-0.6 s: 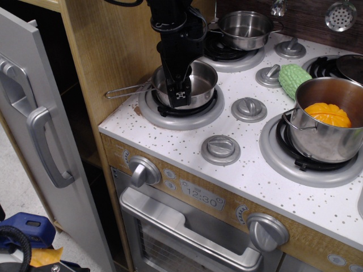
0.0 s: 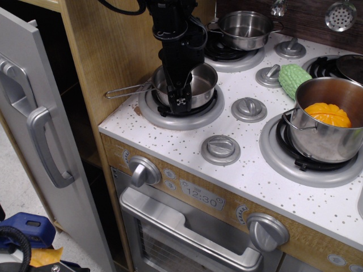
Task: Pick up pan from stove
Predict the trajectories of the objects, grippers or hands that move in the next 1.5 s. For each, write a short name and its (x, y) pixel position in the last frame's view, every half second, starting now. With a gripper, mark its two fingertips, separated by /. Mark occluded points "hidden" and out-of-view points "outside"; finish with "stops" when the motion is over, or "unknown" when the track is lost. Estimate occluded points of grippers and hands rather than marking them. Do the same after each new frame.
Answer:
small steel pan with long wire handle: (183, 86) (183, 86) (183, 86) (171, 86)
black robot gripper: (181, 112)/(178, 83) (180, 118)/(177, 89) (179, 117)/(175, 91) (177, 114)/(175, 104)

